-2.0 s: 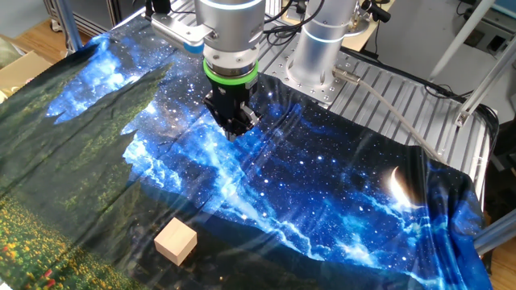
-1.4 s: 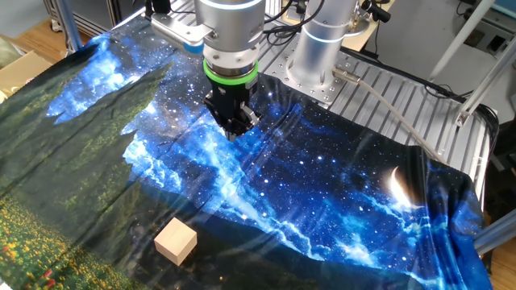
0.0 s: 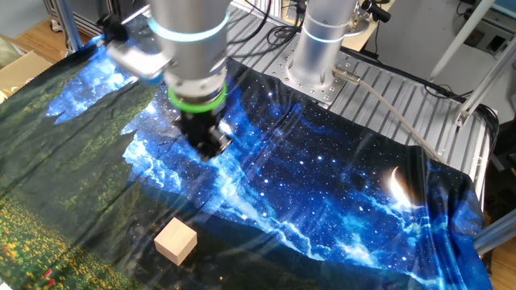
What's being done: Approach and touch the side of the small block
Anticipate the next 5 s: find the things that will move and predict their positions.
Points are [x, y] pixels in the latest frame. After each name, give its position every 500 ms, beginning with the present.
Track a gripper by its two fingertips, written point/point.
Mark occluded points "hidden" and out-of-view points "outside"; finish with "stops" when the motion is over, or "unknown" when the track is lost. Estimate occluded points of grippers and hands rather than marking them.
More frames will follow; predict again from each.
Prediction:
gripper: [207, 160]/[207, 160] [186, 181]/[186, 181] [170, 195]/[170, 195] [165, 202]/[165, 202] [160, 209]/[160, 209] [159, 209]/[159, 209] [165, 204]/[165, 204] [179, 186]/[179, 186] [185, 182]/[185, 182] [188, 180]/[188, 180] [195, 180]/[195, 180]

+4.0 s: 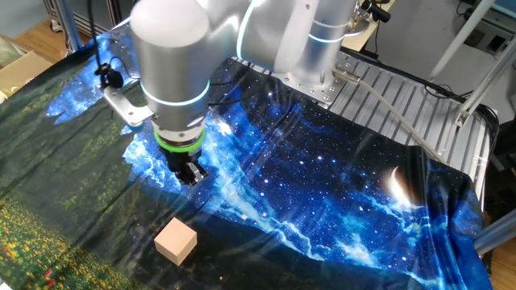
gripper: [183, 183]/[183, 183] [187, 180]/[187, 180] [191, 180]/[191, 180] [201, 182]/[201, 182] [212, 185]/[212, 185] [214, 190]/[214, 190] [214, 191]/[214, 191] [213, 190]/[213, 190] [210, 190]/[210, 190] [207, 196]/[207, 196] [208, 197]/[208, 197]

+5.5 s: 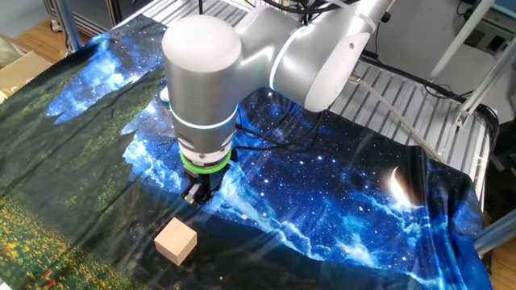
gripper: [207, 201]/[207, 201] [204, 206]/[204, 206] [202, 209]/[202, 209] [199, 213]/[199, 213] [198, 217]/[198, 217] [194, 221]/[194, 221] [189, 226]/[189, 226] [188, 227]/[188, 227] [193, 222]/[193, 222] [200, 213]/[200, 213] [201, 209]/[201, 209]

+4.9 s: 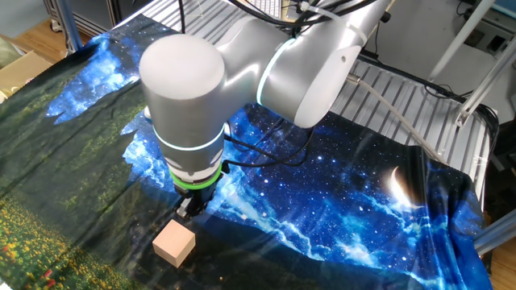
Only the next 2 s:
gripper: [201, 210]/[201, 210] [200, 201]/[200, 201] stops

